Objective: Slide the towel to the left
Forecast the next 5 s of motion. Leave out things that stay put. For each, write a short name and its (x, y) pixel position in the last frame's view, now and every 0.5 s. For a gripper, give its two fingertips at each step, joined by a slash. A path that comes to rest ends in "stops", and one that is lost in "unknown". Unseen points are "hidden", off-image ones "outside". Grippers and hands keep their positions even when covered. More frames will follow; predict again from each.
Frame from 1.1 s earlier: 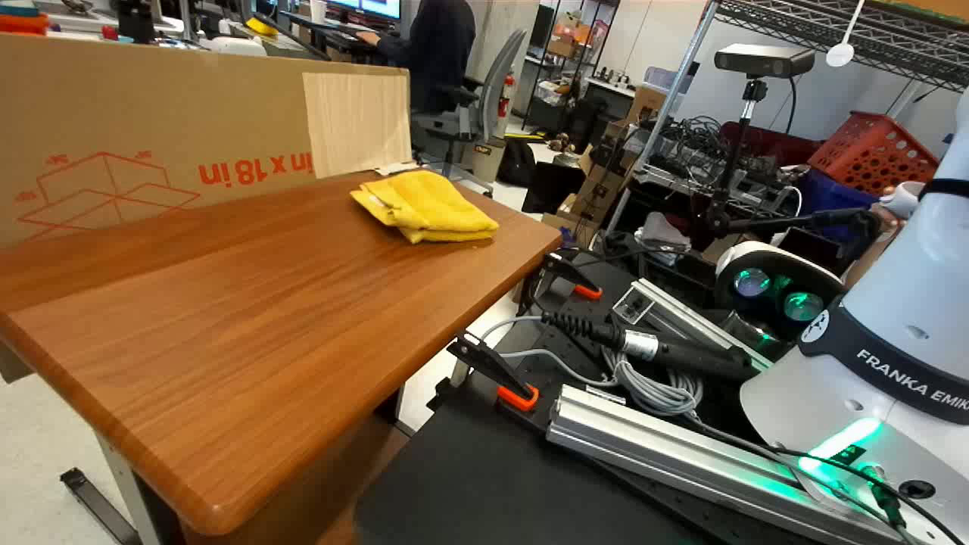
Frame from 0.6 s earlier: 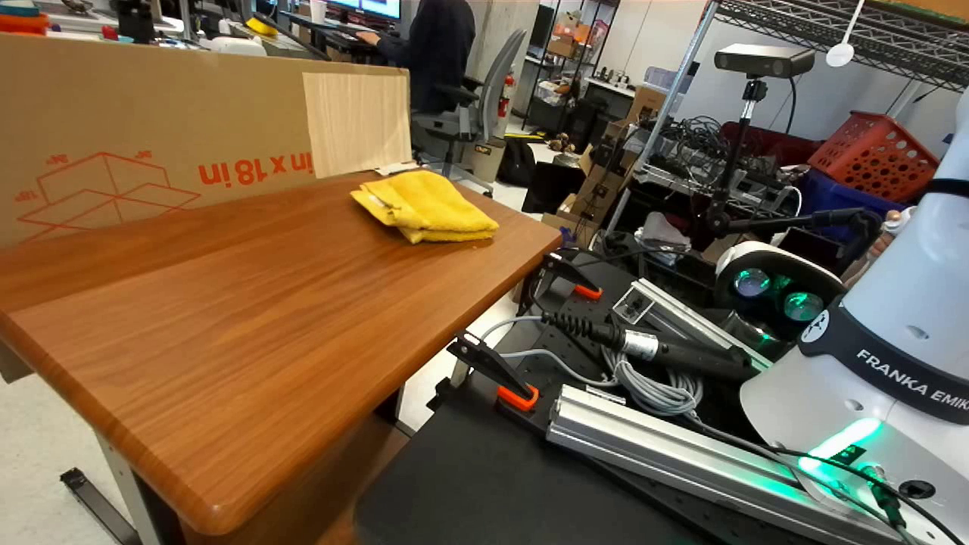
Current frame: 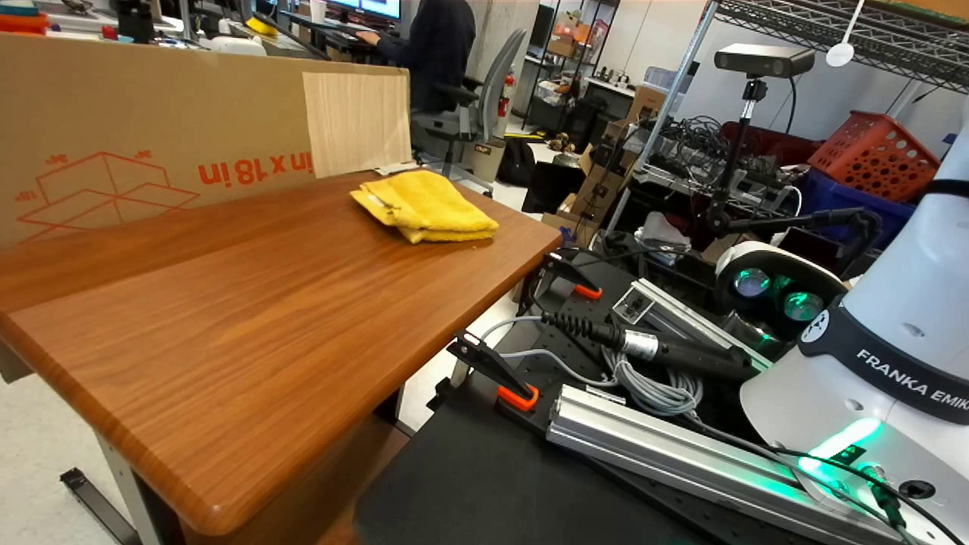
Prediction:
yellow folded towel: (424, 207) (424, 207) (424, 207) (424, 207) (428, 212) (414, 224) (344, 262) (300, 261) (256, 260) (227, 259) (227, 259)
gripper: outside (447, 111)/(394, 83) (437, 133)/(385, 110) (456, 175)/(404, 163) (484, 231)/(434, 234) (477, 250)/(432, 260) (421, 291)/(373, 322) (342, 278)/(271, 307) (375, 213)/(313, 217) (441, 211)/(392, 212) (430, 178)/(377, 171)

